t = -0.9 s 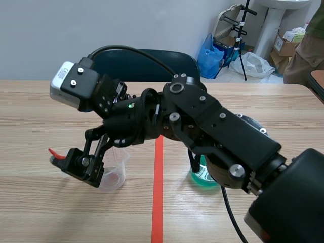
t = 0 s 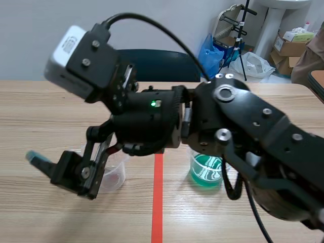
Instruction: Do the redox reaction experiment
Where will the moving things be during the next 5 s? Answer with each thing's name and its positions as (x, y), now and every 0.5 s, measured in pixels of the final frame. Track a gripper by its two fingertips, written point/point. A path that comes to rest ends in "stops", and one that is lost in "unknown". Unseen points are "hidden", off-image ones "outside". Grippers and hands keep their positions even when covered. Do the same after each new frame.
robot's right gripper: (42, 144)/(79, 84) (135, 124)/(174, 76) (192, 126)/(234, 77) (199, 136)/(242, 85) (200, 141)/(241, 88) (201, 146)/(241, 90) (200, 144)/(241, 89) (200, 143)/(241, 89) (199, 136)/(242, 85) stops

